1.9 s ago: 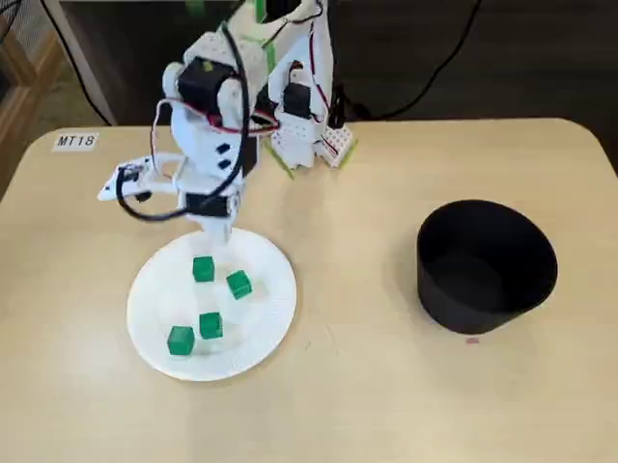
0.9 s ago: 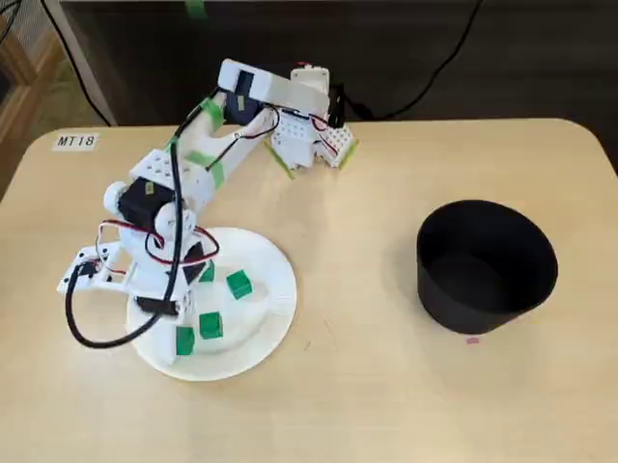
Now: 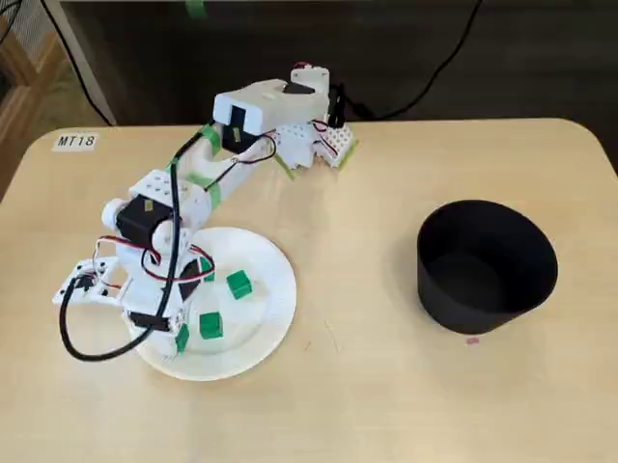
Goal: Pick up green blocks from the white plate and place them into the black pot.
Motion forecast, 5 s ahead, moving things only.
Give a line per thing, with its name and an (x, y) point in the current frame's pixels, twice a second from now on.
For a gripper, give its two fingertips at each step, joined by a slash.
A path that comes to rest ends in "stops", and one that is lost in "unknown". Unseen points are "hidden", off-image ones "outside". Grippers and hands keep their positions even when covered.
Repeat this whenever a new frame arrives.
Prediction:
green block: (177, 338) (311, 283) (476, 215) (485, 241) (484, 285) (484, 293) stops
green block: (210, 325) (210, 325) (210, 325) (210, 325) (210, 325) (210, 325) (210, 325) (210, 325) (210, 325) hidden (179, 304)
gripper: (179, 335)/(173, 349) (340, 280)/(344, 288) (502, 199)/(518, 203) (487, 243)/(504, 249) (435, 252)/(439, 254) (208, 273)/(208, 273) (191, 317)/(191, 319) (208, 313)/(206, 354) (221, 315)/(221, 356) (218, 317)/(216, 345) (197, 327)/(194, 341)

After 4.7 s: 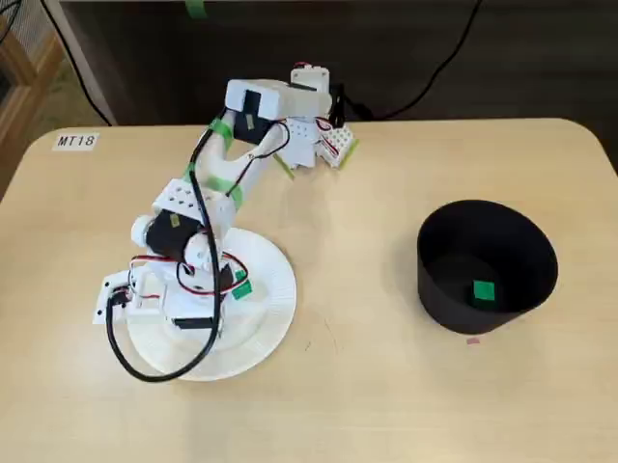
green block: hidden (179, 304) (488, 198) (476, 243) (462, 261) (457, 268) stops
green block: (238, 285) (238, 285) (238, 285) (238, 285) (238, 285) (238, 285) (238, 285) (238, 285) (238, 285) (240, 288) (383, 235)
gripper: (215, 323)/(213, 337) (200, 310)/(195, 322) (487, 203)/(501, 207) (486, 245)/(498, 249) (483, 238)/(520, 248) (268, 251)/(268, 251) (251, 241)/(250, 241) (257, 247)/(229, 264) (252, 262)/(222, 282) (244, 286)/(232, 294) (301, 270)/(303, 275)

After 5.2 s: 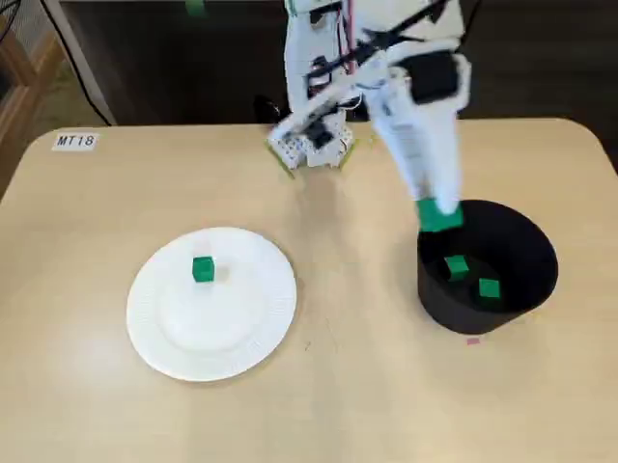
green block: (490, 291) (490, 291) (502, 294) stops
green block: (439, 213) (473, 230) (474, 304) (467, 296) (461, 288) stops
green block: (203, 269) (203, 269) (203, 269) (203, 269) (203, 269) (203, 269) (203, 269) (203, 269) (209, 268) (293, 223) (494, 191)
gripper: (425, 214)/(438, 214) (470, 227)/(482, 228) (466, 230)/(501, 235) (279, 238)/(279, 238) (212, 236)/(212, 236) (197, 233)/(189, 276) (203, 235)/(195, 287) (210, 246)/(205, 288) (212, 260)/(210, 272) (287, 230)/(286, 234) (496, 200)/(507, 198)

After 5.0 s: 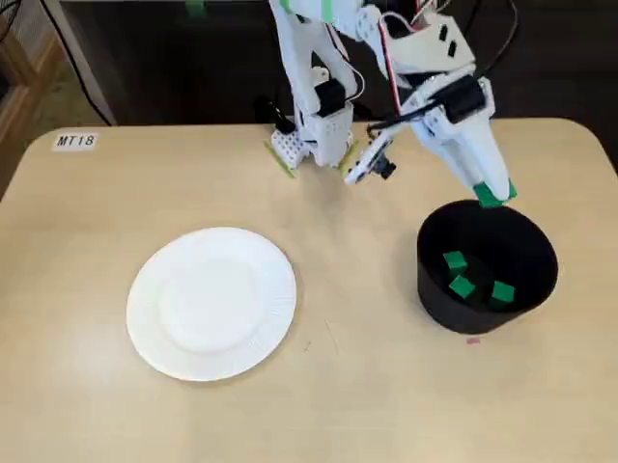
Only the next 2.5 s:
green block: (461, 288) (463, 295) (465, 300) stops
green block: (494, 191) (478, 242) (465, 284) stops
gripper: (496, 200)/(507, 198) (484, 231)/(501, 229) (459, 237)/(467, 237) (291, 212)/(291, 212) (318, 223)/(318, 223) (318, 234)/(318, 234)

